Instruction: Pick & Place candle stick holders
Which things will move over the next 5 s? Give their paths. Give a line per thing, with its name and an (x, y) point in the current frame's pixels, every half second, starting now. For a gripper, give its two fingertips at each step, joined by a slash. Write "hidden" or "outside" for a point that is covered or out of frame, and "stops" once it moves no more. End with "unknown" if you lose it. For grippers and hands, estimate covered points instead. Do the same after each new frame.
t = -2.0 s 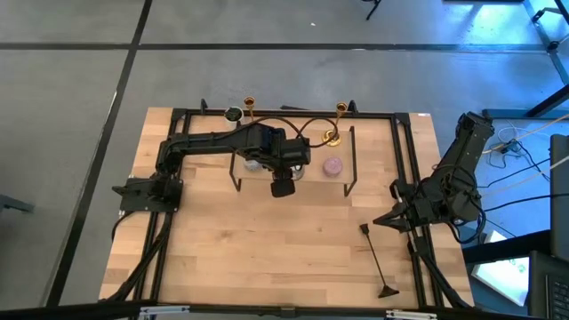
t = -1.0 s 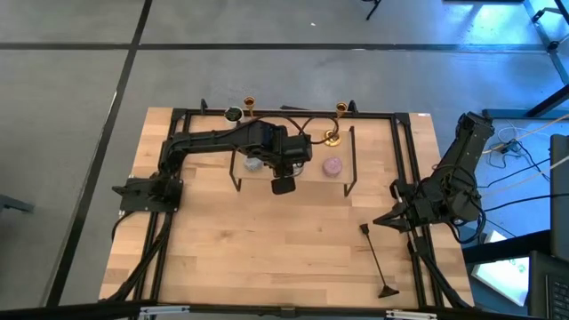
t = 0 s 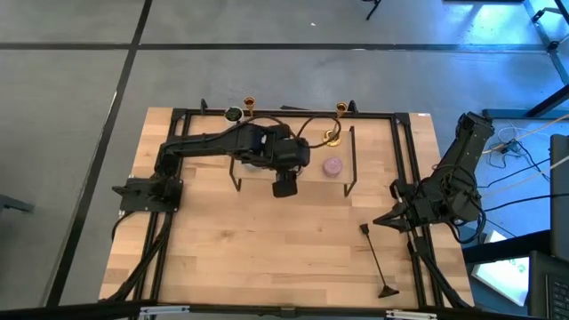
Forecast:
robot's left gripper: (293, 157)/(295, 171) (308, 212)/(304, 228) (311, 255)/(307, 271) (329, 238)/(325, 252) (340, 250)/(336, 263) (351, 243)/(348, 255) (325, 242)/(321, 251) (300, 239)/(298, 246) (277, 233)/(277, 237) (252, 223)/(254, 227) (261, 242)/(261, 242)
robot's right gripper: (374, 222)/(374, 222) (374, 233)/(374, 233) (380, 265)/(380, 265) (386, 271)/(386, 270) (382, 279)/(379, 268) (377, 273)/(374, 260) (361, 248)/(364, 243) (374, 266)/(380, 263) (385, 261)/(394, 257) stops

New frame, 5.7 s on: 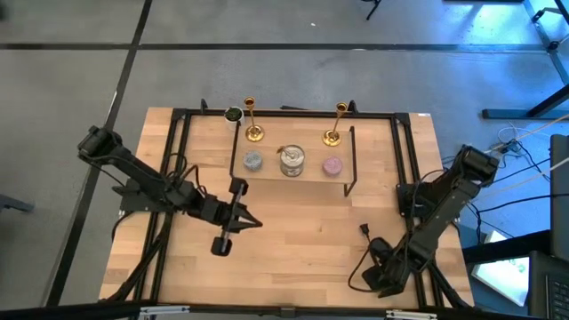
black candlestick holder: (378, 262) (375, 262) (373, 262) (369, 256) (358, 235) (339, 225) (330, 207) (340, 204) (337, 204) (335, 204) (332, 204)
robot's left gripper: (262, 225)/(261, 225) (262, 222)/(262, 223) (262, 222)/(262, 223) (264, 219)/(264, 219) (282, 224)/(282, 224) (314, 226)/(314, 226) (322, 218)/(322, 218) (325, 216)/(325, 216) (329, 234)/(329, 234) (339, 220)/(335, 219) (340, 214)/(336, 213)
robot's right gripper: (377, 278)/(385, 272) (380, 280)/(388, 274) (383, 276)/(383, 275) (380, 281)/(381, 281) (364, 244)/(365, 244) (345, 237)/(346, 236) (341, 228)/(342, 227) (350, 223)/(350, 223) (347, 225)/(347, 224) stops

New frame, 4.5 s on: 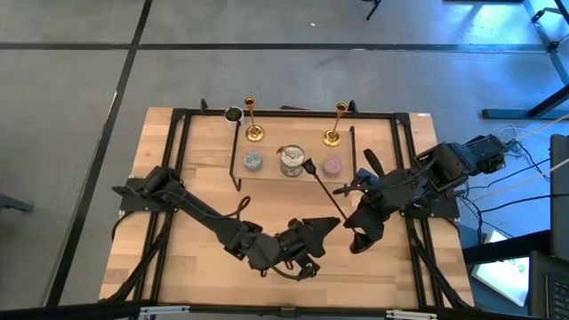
black candlestick holder: (335, 204) (332, 204) (329, 205) (326, 207) (322, 201) (312, 186) (302, 170) (291, 155) (282, 134) (281, 99) (288, 81)
robot's left gripper: (339, 220)/(335, 219) (340, 214)/(336, 213) (340, 211)/(336, 210) (338, 211)/(336, 211) (336, 209)/(336, 209) (334, 207)/(334, 207) (321, 184)/(321, 185) (292, 149)/(293, 150) (291, 131)/(291, 132) (284, 97)/(284, 98) (299, 83)/(299, 83)
robot's right gripper: (345, 225)/(345, 224) (343, 224)/(343, 223) (339, 229)/(339, 229) (337, 228)/(338, 227) (337, 228)/(337, 227) (345, 220)/(342, 211) (368, 208)/(365, 193) (345, 214)/(346, 201) (319, 221)/(318, 214) (324, 178)/(323, 172) (319, 143)/(319, 138)

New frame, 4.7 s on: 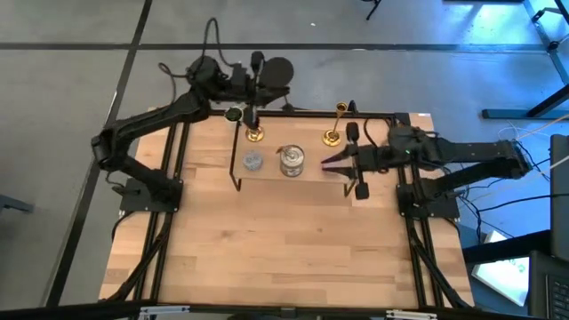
black candlestick holder: (281, 84) (293, 80) (303, 79) (303, 92) (303, 99) (303, 105) (300, 112) (297, 114) stops
robot's left gripper: (288, 89)/(288, 89) (300, 82)/(300, 83) (311, 78)/(311, 78) (311, 86)/(312, 86) (309, 93)/(310, 94) (312, 101)/(312, 101) (307, 102)/(307, 103) (302, 105)/(302, 106) (302, 106)/(303, 107) stops
robot's right gripper: (322, 169)/(321, 163) (326, 146)/(326, 141) (339, 142)/(339, 137) (340, 134)/(341, 130) (343, 127)/(344, 123) (346, 121)/(347, 117) (348, 117)/(350, 113) stops

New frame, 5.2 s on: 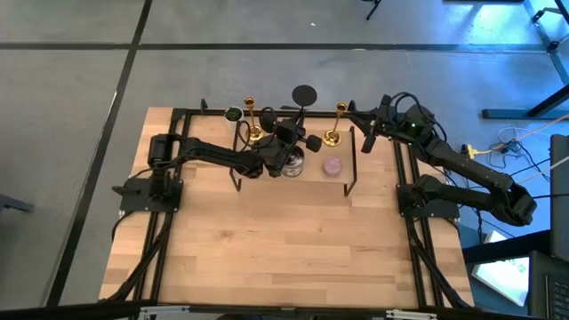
black candlestick holder: (299, 117) (299, 117) (300, 118) (300, 118) (300, 119) (301, 119) (300, 121) (298, 124) (294, 134) (297, 132) (295, 129)

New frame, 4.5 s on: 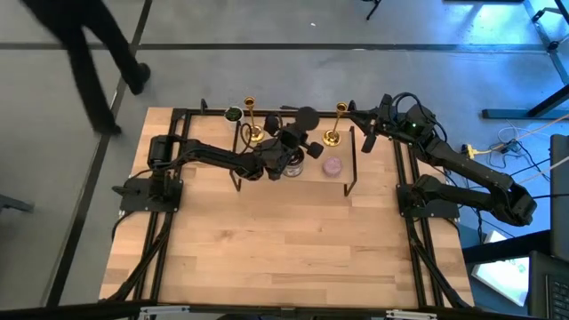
black candlestick holder: (297, 132) (295, 129) (293, 126) (293, 127) (295, 130) (294, 132) (294, 124) (294, 121) (298, 126) (310, 124) (316, 126)
glass jar candle: (293, 161) (293, 161) (293, 161) (293, 161) (293, 161) (305, 170) stops
robot's left gripper: (308, 115)/(308, 115) (307, 111)/(307, 111) (307, 110)/(307, 110) (306, 112)/(306, 112) (305, 113)/(307, 114) (307, 115)/(308, 115) (309, 106)/(309, 107) (301, 105)/(301, 105) (303, 110)/(303, 110) (315, 105)/(315, 106) (321, 106)/(321, 106)

